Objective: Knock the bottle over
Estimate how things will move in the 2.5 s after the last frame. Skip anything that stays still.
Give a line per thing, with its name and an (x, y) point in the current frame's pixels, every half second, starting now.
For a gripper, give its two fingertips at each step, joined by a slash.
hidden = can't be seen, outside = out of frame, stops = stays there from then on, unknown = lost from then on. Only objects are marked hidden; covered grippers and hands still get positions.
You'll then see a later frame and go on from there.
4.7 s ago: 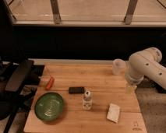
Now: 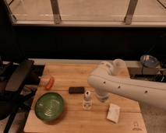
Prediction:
small clear bottle with white label: (87, 101) (87, 101) (85, 101) (84, 101) (83, 100) (82, 100)
robot's right gripper: (104, 105)/(102, 100) (102, 106)/(100, 102) (94, 102)/(92, 98) (92, 104)/(90, 99) (90, 100)/(89, 96) (88, 95)/(86, 91)

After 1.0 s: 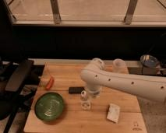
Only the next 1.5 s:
robot's right gripper: (94, 102)/(92, 98) (92, 104)/(90, 99) (90, 100)/(89, 96) (88, 95)/(86, 91)

